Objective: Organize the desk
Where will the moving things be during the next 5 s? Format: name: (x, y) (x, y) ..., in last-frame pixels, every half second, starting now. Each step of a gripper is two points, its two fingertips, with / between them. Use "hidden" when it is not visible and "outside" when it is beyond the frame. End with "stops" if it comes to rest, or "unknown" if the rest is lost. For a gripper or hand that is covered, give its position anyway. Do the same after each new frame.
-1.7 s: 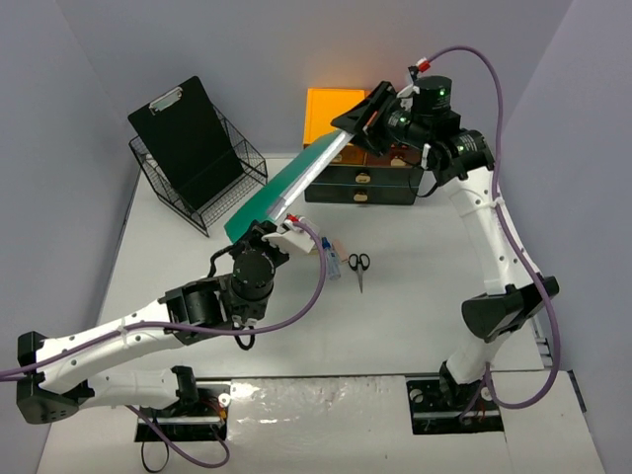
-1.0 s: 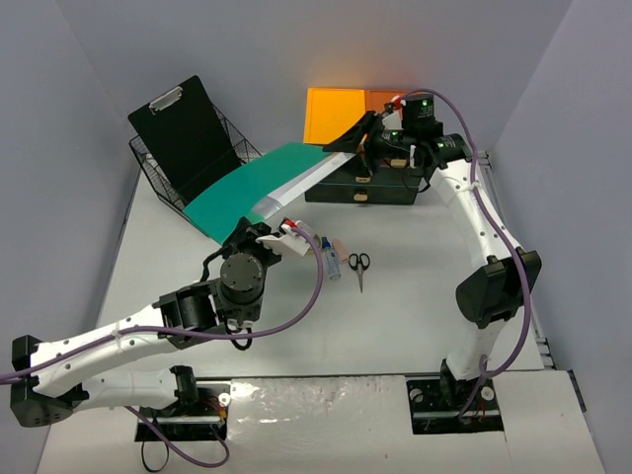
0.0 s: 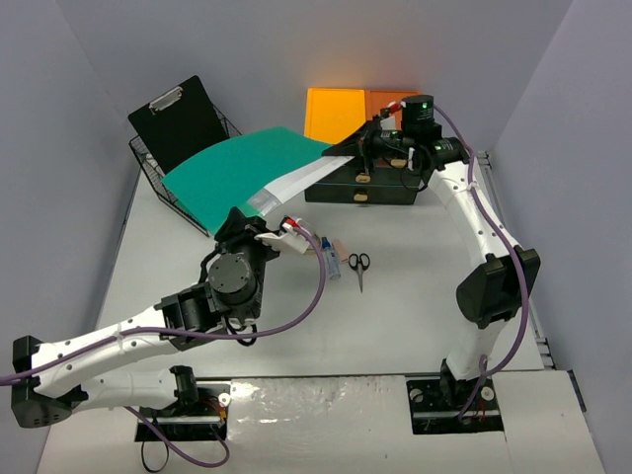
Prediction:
green folder: (252, 178) (265, 201) (265, 212) (265, 215) (237, 182) (222, 136) (230, 117) (227, 95) (211, 109) (207, 121) (215, 130)
robot's left gripper: (236, 209)/(241, 212) (272, 199)/(285, 210) (295, 201)/(296, 203) (285, 205)/(286, 206) (230, 176)/(232, 177) (182, 108)/(186, 109) (223, 109)/(225, 109) (202, 82)/(204, 82) (182, 100)/(184, 101) (191, 115)/(193, 115) (196, 123)/(198, 123)
robot's right gripper: (322, 156)/(322, 156) (317, 167)/(317, 167) (318, 174)/(318, 174) (315, 176)/(315, 176) (355, 110)/(365, 136) (347, 134)/(362, 154) (336, 166)/(354, 179) (335, 193)/(354, 203) (329, 214)/(349, 223) (328, 229)/(349, 236) (329, 237)/(349, 243)

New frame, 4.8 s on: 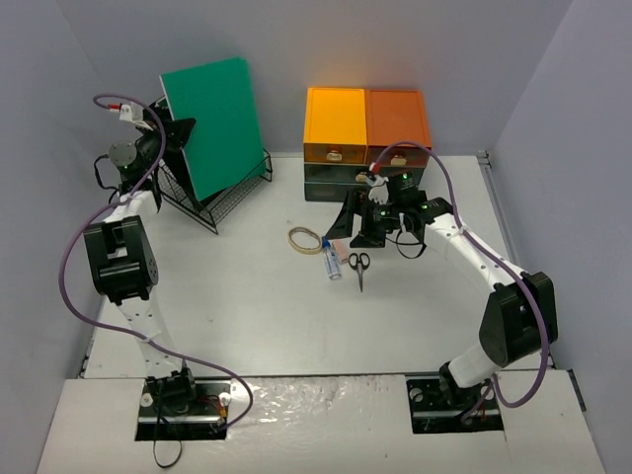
green folder: (213, 125) (216, 136) (217, 146) (210, 145) stops
robot's left gripper: (194, 119)/(195, 119) (196, 137)/(200, 138) (190, 158)/(214, 159) (169, 190)/(207, 183) (206, 213)/(239, 206) (275, 193)/(304, 187) (325, 177)/(349, 167) (332, 168)/(357, 158) (328, 190)/(351, 179) (330, 170)/(340, 153) (339, 161)/(338, 145)
robot's right gripper: (329, 238)/(349, 244) (328, 236)/(348, 242) (322, 237)/(343, 242) (332, 211)/(356, 219) (370, 129)/(392, 146) (384, 92)/(401, 110) (377, 105)/(393, 123) (376, 109)/(391, 125) stops

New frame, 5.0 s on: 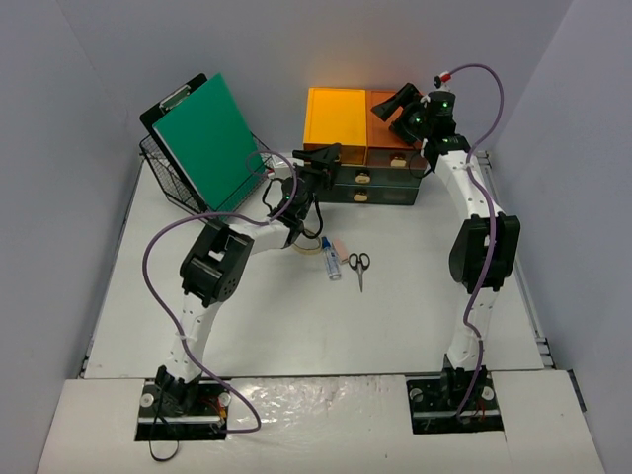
clear drawer of yellow box: (335, 153) (335, 154) (334, 168) (334, 178) stops
robot's left gripper: (339, 160)/(338, 145) (337, 158)/(337, 153) (336, 183)/(337, 178) (337, 198)/(338, 182) (327, 211)/(337, 195) (279, 246)/(308, 237) (268, 256)/(298, 249) (290, 256)/(315, 245) (285, 251)/(306, 240) (279, 257)/(298, 247) (281, 255)/(300, 244)

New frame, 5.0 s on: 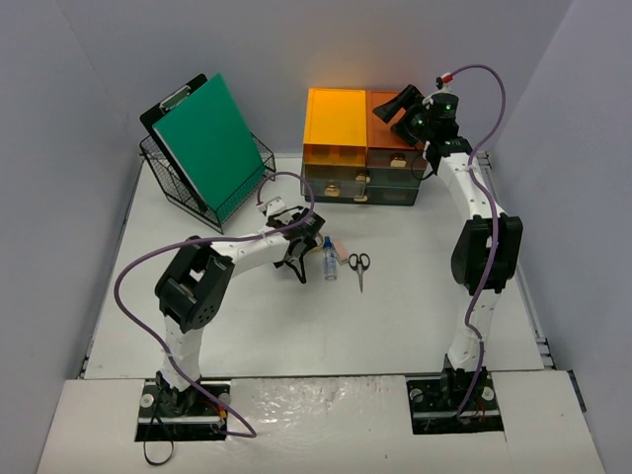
roll of masking tape: (308, 240) (308, 239) (308, 240) (303, 247) (303, 247) (303, 247) (301, 249) (297, 254) (286, 253) (305, 216) (341, 164)
robot's left gripper: (281, 255)/(300, 244) (283, 253)/(301, 242) (282, 253)/(301, 243) (276, 256)/(292, 248) (263, 269)/(280, 260) (282, 256)/(303, 244) (287, 257)/(302, 250) (285, 261)/(289, 260) (272, 270)/(272, 270) (287, 189)/(287, 188) (332, 167)/(332, 167)

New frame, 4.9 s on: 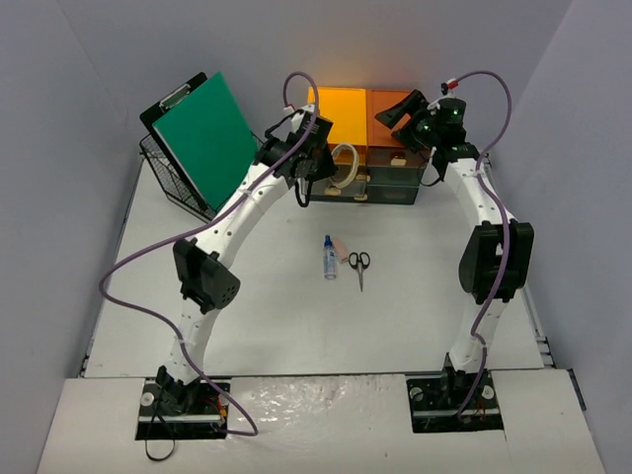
clear drawer of yellow box: (334, 178) (334, 178) (334, 178) (334, 178) (334, 178) (334, 178) (335, 160) (335, 155) stops
roll of masking tape: (343, 165) (336, 159) (324, 154) (322, 159) (327, 174) (330, 174) hidden hidden hidden (331, 151) (331, 151)
robot's left gripper: (330, 172)/(330, 172) (323, 165)/(323, 165) (318, 161)/(319, 161) (309, 163)/(310, 163) (300, 168)/(324, 162) (290, 214)/(315, 213) (307, 194)/(330, 194) (299, 164)/(322, 163) (287, 162)/(312, 160) (310, 116)/(332, 108) (333, 128)/(348, 120)

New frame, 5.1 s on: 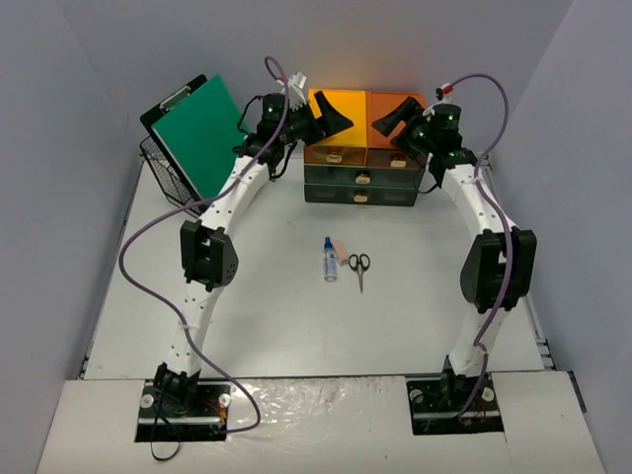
clear drawer of orange box: (398, 156) (398, 156) (398, 156) (398, 156) (398, 162) (399, 171) (400, 179) stops
robot's left gripper: (332, 131)/(348, 123) (326, 134)/(344, 125) (323, 134)/(342, 126) (322, 134)/(340, 126) (320, 134)/(339, 126) (317, 134)/(336, 126) (314, 135)/(334, 126) stops
robot's right gripper: (376, 126)/(392, 140) (389, 164)/(404, 181) (392, 158)/(398, 176) (394, 154)/(395, 164) (394, 160)/(394, 165) (395, 187)/(396, 192) (387, 194)/(394, 209) (356, 214)/(369, 221) (337, 265)/(349, 266) (321, 275)/(332, 274) (314, 261)/(325, 260)

